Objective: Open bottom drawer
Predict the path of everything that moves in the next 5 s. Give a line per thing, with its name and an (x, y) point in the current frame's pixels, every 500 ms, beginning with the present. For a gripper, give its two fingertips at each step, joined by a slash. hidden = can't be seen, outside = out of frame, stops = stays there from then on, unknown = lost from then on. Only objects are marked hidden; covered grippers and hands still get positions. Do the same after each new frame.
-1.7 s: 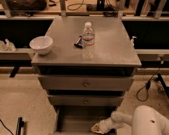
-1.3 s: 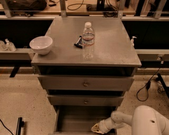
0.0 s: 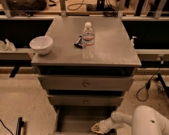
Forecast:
robot gripper with yellow fingers: (91, 129)/(92, 131) (91, 128)/(93, 132) (91, 129)/(92, 131) (89, 128)/(90, 129) (87, 126)/(88, 128) (87, 126)/(88, 128) (87, 129)/(88, 131) (87, 129)/(88, 131) (86, 130)/(87, 132) (86, 132)/(87, 133) (86, 133)/(87, 134)

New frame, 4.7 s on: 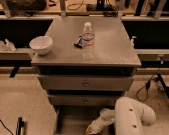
robot gripper with yellow fingers: (86, 132)/(87, 134) (86, 133)/(87, 134) (87, 133)/(88, 134) (87, 133)/(88, 134) (87, 133)/(88, 134) (87, 133)/(88, 134) (86, 133)/(87, 134) (86, 133)/(87, 134) (86, 129)/(88, 134) (85, 126)/(88, 134) (86, 132)/(88, 134)

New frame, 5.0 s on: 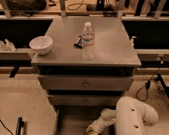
robot gripper with yellow fingers: (86, 132)/(88, 134) (85, 131)/(86, 134) (84, 131)/(85, 133) (83, 130)/(84, 132) (81, 132)/(82, 133) (81, 134)/(82, 134) stops

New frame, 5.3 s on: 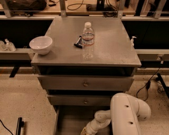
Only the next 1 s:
robot gripper with yellow fingers: (81, 134)/(82, 134) (84, 129)/(85, 130) (87, 122)/(87, 123)

